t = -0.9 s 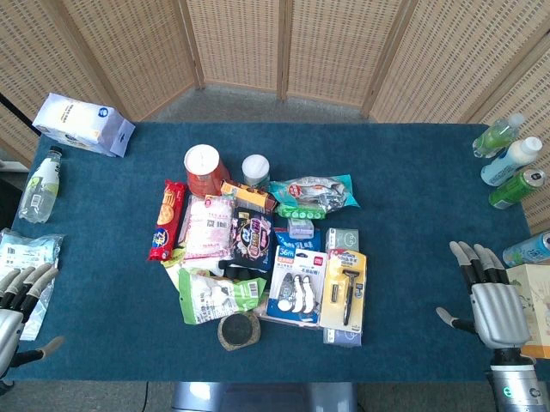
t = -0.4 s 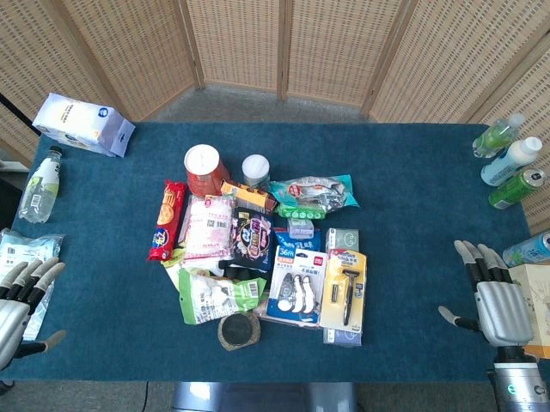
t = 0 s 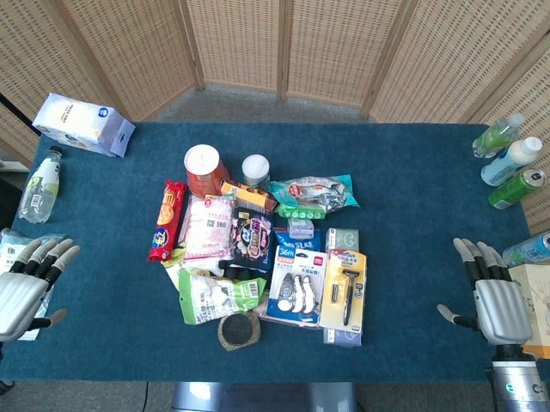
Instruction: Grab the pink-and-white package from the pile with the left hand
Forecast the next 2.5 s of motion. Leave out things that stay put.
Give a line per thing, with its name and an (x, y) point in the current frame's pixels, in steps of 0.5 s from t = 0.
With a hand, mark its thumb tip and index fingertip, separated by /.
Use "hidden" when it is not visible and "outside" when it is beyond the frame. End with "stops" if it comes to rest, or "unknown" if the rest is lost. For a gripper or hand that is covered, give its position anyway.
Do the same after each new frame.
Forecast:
pink-and-white package: (209, 227) (209, 227) (209, 227) (213, 227) (198, 232) (162, 226)
left robot hand: (65, 312)/(78, 249) (119, 272)/(143, 219) (174, 254)/(205, 206) (190, 251)/(215, 213) (182, 246)/(200, 211) (147, 241)/(154, 198)
right robot hand: (438, 306)/(455, 239) (447, 306)/(468, 239) (467, 307)/(495, 241) (477, 310)/(510, 244) (475, 309)/(508, 242) (461, 307)/(490, 240)

